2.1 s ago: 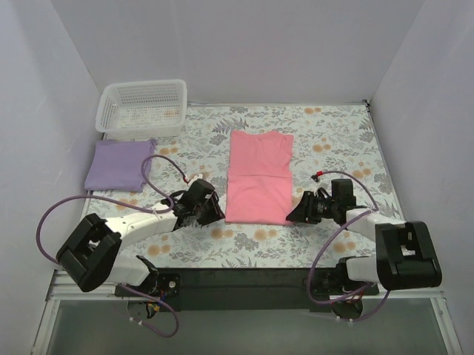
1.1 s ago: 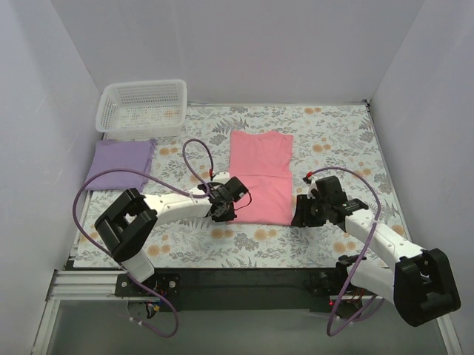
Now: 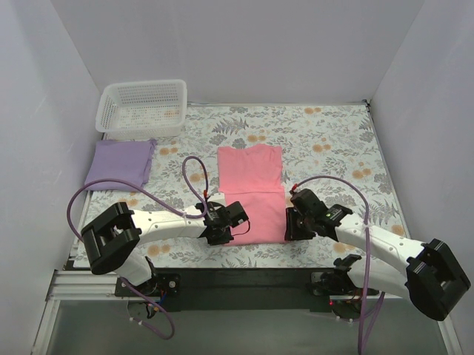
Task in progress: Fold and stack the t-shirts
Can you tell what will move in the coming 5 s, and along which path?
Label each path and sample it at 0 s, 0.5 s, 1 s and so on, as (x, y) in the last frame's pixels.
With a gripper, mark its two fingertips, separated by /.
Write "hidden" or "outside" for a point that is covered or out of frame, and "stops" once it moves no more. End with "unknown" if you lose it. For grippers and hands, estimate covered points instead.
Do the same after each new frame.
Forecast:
pink t-shirt: (252, 195) (252, 195) (251, 195) (252, 211) (253, 220) (252, 209) (254, 205) (254, 202) (254, 200) (253, 200) (254, 196)
robot's left gripper: (221, 242)/(223, 241) (222, 242)/(223, 241) (221, 242)/(222, 242) (209, 282)/(211, 282) (216, 224)/(218, 223) (216, 195)/(217, 195) (222, 179)/(224, 178) (217, 177)/(225, 175) (226, 174)/(231, 172) (233, 174)/(234, 173) (226, 169)/(232, 165)
robot's right gripper: (286, 238)/(292, 237) (283, 239)/(287, 239) (284, 241)/(284, 241) (287, 290)/(287, 290) (282, 234)/(282, 234) (291, 206)/(291, 206) (292, 192)/(292, 192) (290, 191)/(298, 190) (272, 185)/(278, 184) (274, 182)/(277, 183) (282, 170)/(284, 171)

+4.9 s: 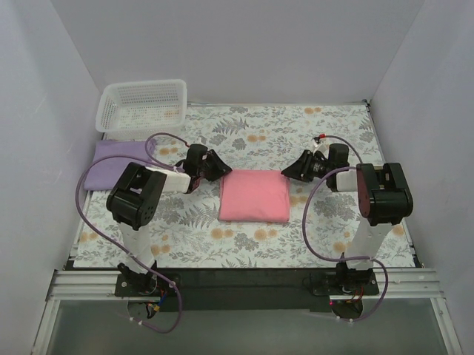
robot's left gripper: (228, 171)/(231, 169) (230, 187)/(234, 184) (221, 211)/(223, 210) (255, 207)/(257, 206) (242, 214)/(245, 213) (189, 190)/(204, 180) (167, 199)/(185, 187) (166, 198)/(186, 185) (178, 206)/(197, 192) (201, 214)/(218, 198) (217, 211)/(231, 198)
robot's right gripper: (281, 171)/(284, 173) (272, 192)/(275, 192) (275, 204)/(277, 204) (263, 210)/(265, 210) (266, 219)/(268, 219) (245, 202)/(252, 197) (217, 220)/(226, 211) (220, 220)/(221, 218) (224, 219)/(224, 219) stops

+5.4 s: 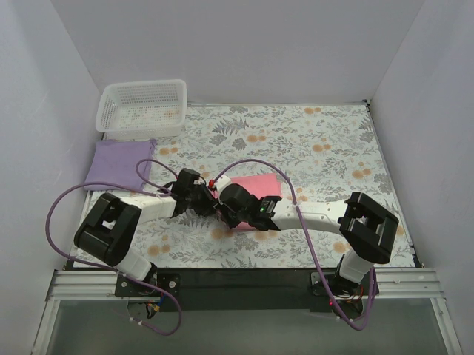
pink t-shirt: (247, 203) (232, 197) (195, 184) (160, 170) (144, 164) (139, 162) (134, 161) (131, 160) (129, 159) stops
robot's left gripper: (221, 210)/(223, 207) (207, 199)/(209, 198) (168, 174)/(169, 173) (139, 152)/(141, 152) (122, 143)/(123, 143) (112, 146)/(113, 146) (100, 148)/(101, 148) (92, 147)/(96, 146) (88, 167)/(97, 162) (121, 144)/(139, 130) (92, 169)/(118, 151)
robot's right gripper: (222, 218)/(222, 218) (224, 224)/(231, 217) (250, 216)/(267, 208) (249, 214)/(265, 207) (249, 213)/(265, 206) (249, 213)/(265, 206) (249, 212)/(264, 206) (248, 211)/(264, 205) (251, 211)/(266, 205) (284, 173)/(307, 172) (342, 161)/(371, 166)

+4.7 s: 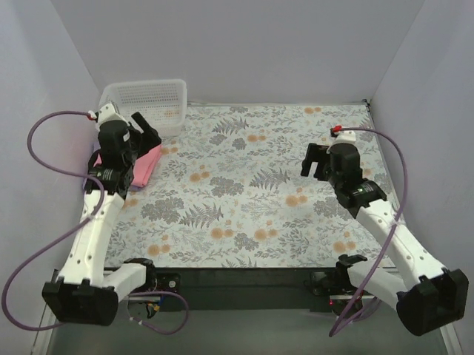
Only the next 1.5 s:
robot's left gripper: (134, 143)/(154, 131) (84, 180)/(109, 157) (93, 191)/(117, 168) (99, 190)/(123, 167)
robot's right gripper: (303, 163)/(328, 165) (352, 165)/(383, 171) (347, 180)/(376, 186) (345, 179)/(374, 185)

